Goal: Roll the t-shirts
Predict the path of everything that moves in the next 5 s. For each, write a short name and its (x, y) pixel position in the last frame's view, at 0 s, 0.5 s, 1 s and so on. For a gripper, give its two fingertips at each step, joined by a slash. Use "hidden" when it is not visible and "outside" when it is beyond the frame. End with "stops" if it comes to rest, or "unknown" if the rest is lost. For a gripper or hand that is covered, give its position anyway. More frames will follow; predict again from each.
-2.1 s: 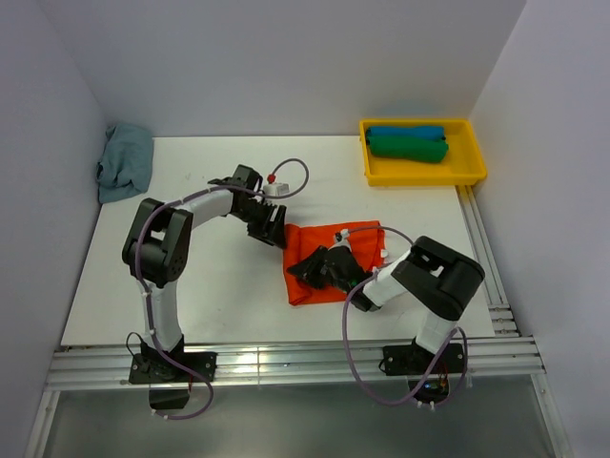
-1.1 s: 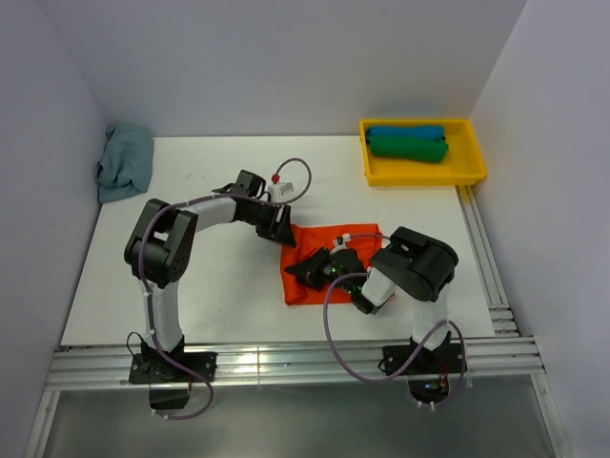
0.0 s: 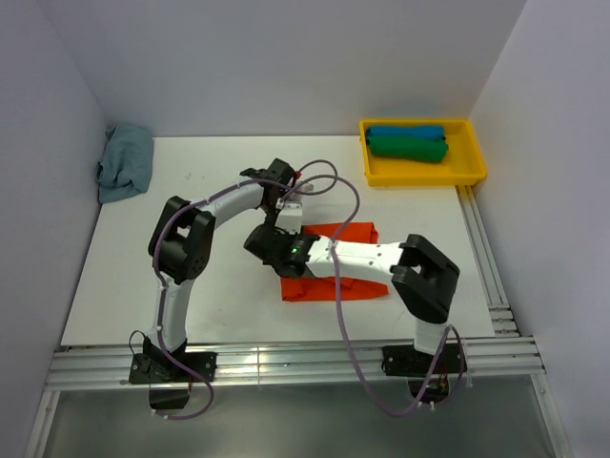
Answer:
robot's left gripper: (290, 242)/(290, 242) (289, 243)/(290, 243) (289, 243)/(291, 243) (289, 226)/(301, 230) (282, 233)/(294, 235) (288, 241)/(297, 243) (292, 239)/(292, 239) (289, 242)/(289, 242) (289, 242)/(289, 242) (290, 243)/(290, 243) (289, 236)/(296, 239)
robot's right gripper: (273, 251)/(289, 252) (277, 262)/(293, 260) (282, 270)/(295, 269) (289, 268)/(293, 269) (290, 268)/(293, 270) (287, 270)/(289, 273) (276, 263)/(288, 269) (284, 276)/(304, 278) (271, 256)/(290, 256) (275, 262)/(293, 261) (284, 268)/(295, 268)

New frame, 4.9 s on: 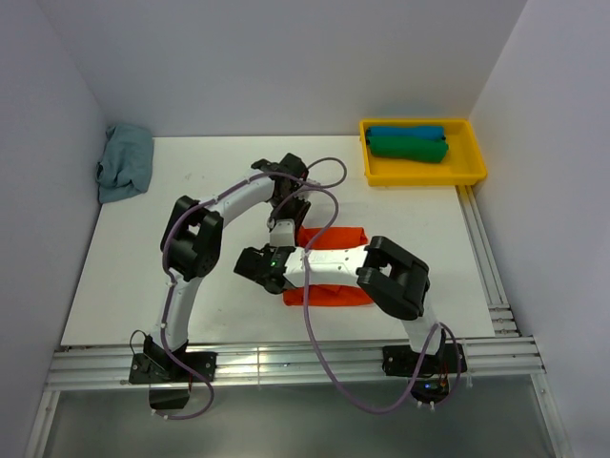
robot's left gripper: (289, 238)/(295, 241) (282, 222)/(294, 226) (284, 234)/(294, 236) (293, 244)/(303, 247) (297, 240)/(297, 240) (297, 242)/(297, 242) (297, 243)/(297, 243) (296, 244)/(296, 244) (292, 238)/(304, 244) (292, 238)/(305, 242) (301, 242)/(305, 243)
robot's right gripper: (284, 268)/(295, 268) (292, 271)/(297, 271) (298, 270)/(301, 271) (295, 269)/(297, 271) (296, 264)/(301, 269) (296, 256)/(309, 259) (287, 258)/(301, 259) (293, 266)/(302, 266) (302, 269)/(306, 270) (307, 268)/(309, 270) (302, 266)/(304, 267)

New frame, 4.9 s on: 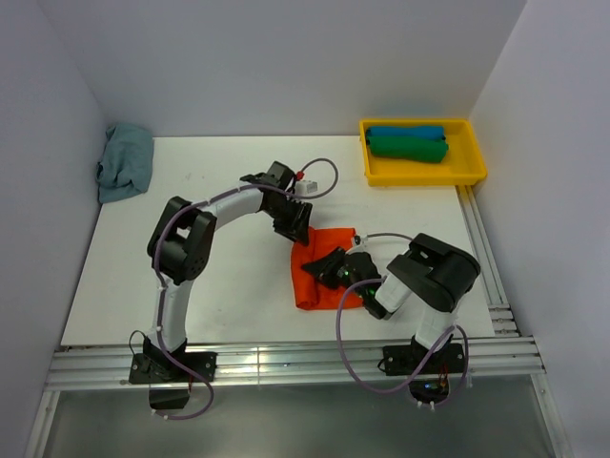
orange t-shirt: (327, 268) (323, 263) (323, 263) (324, 263) (325, 263) (328, 262) (319, 262) (313, 261) stops
robot's left gripper: (299, 241)/(308, 244) (300, 238)/(300, 238) (299, 239)/(299, 239) (298, 240)/(298, 240) (294, 230)/(304, 234) (283, 219)/(297, 222) (294, 234)/(308, 238) (296, 238)/(297, 239) (291, 239)/(292, 240) stops
robot's right gripper: (303, 266)/(304, 268) (300, 259)/(312, 265) (291, 254)/(308, 257) (286, 263)/(303, 263) (294, 269)/(301, 269) (305, 266)/(309, 268) (299, 264)/(301, 266) (293, 259)/(298, 265) (285, 251)/(300, 255) (280, 258)/(296, 258) (283, 267)/(297, 267)

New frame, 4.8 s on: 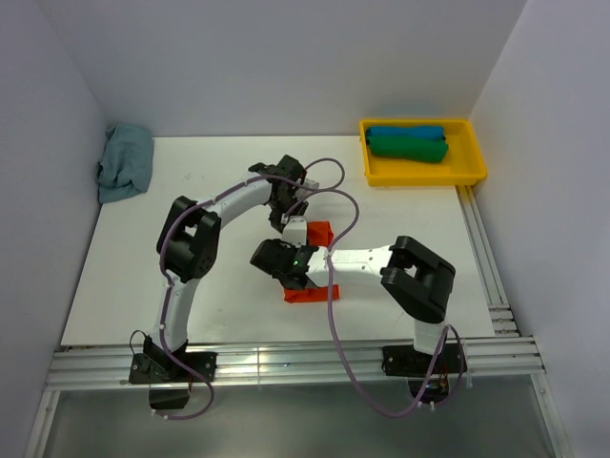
robot's left gripper: (291, 239)/(294, 240) (289, 227)/(303, 233) (279, 226)/(293, 230) (287, 233)/(300, 236) (295, 237)/(296, 238) (292, 237)/(293, 237) (293, 238)/(293, 238) (289, 237)/(296, 240) (291, 225)/(306, 232) (288, 234)/(302, 239) (295, 240)/(307, 244)
robot's right gripper: (283, 266)/(297, 266) (284, 269)/(298, 270) (299, 271)/(304, 272) (299, 268)/(301, 271) (294, 266)/(297, 270) (288, 243)/(302, 248) (281, 255)/(297, 256) (286, 262)/(294, 262) (297, 263)/(302, 264) (308, 262)/(311, 264) (303, 262)/(304, 264)

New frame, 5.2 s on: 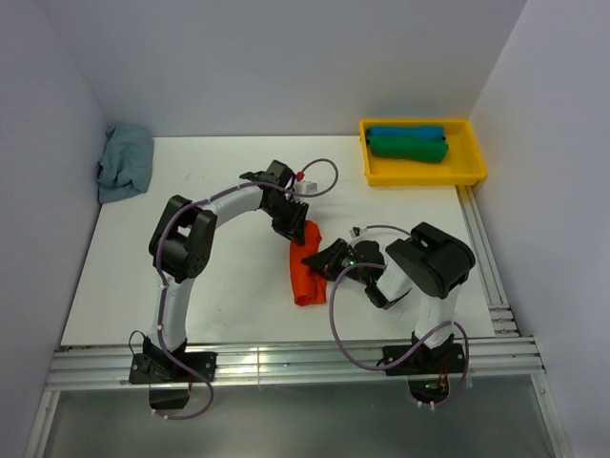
robot's left gripper: (300, 243)/(304, 244) (298, 242)/(301, 243) (298, 242)/(301, 244) (297, 242)/(301, 244) (294, 240)/(304, 245) (292, 229)/(307, 236) (289, 238)/(304, 244) (302, 241)/(302, 241) stops
robot's right gripper: (303, 261)/(305, 264) (306, 252)/(316, 257) (296, 251)/(309, 252) (286, 256)/(299, 255) (292, 260)/(305, 259) (296, 261)/(308, 262) (298, 260)/(310, 263) (300, 259)/(312, 262) (298, 255)/(315, 256) (293, 255)/(311, 254) (299, 260)/(316, 259)

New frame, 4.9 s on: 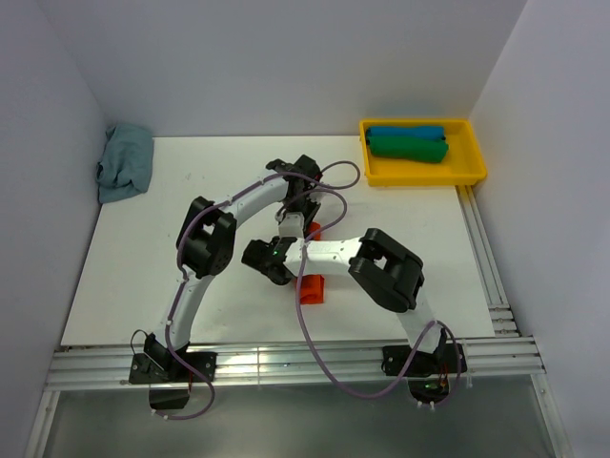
orange t-shirt: (309, 262) (311, 263) (311, 261) (325, 255) (387, 184) (412, 148) (417, 161) (421, 162) (420, 163) (419, 163) (411, 161)
robot's left gripper: (302, 242)/(303, 242) (304, 242)/(305, 243) (303, 221)/(320, 231) (259, 144)/(278, 149) (233, 161)/(248, 160) (227, 157)/(240, 156) (227, 160)/(239, 159) (230, 164)/(242, 162) stops
robot's right gripper: (298, 259)/(316, 258) (302, 261)/(316, 261) (303, 257)/(314, 258) (313, 258)/(323, 260) (387, 174)/(394, 182) (418, 138)/(422, 146) (420, 153)/(425, 161) (426, 161)/(429, 169) (421, 162)/(424, 170) (417, 162)/(418, 170) (411, 164)/(411, 173)

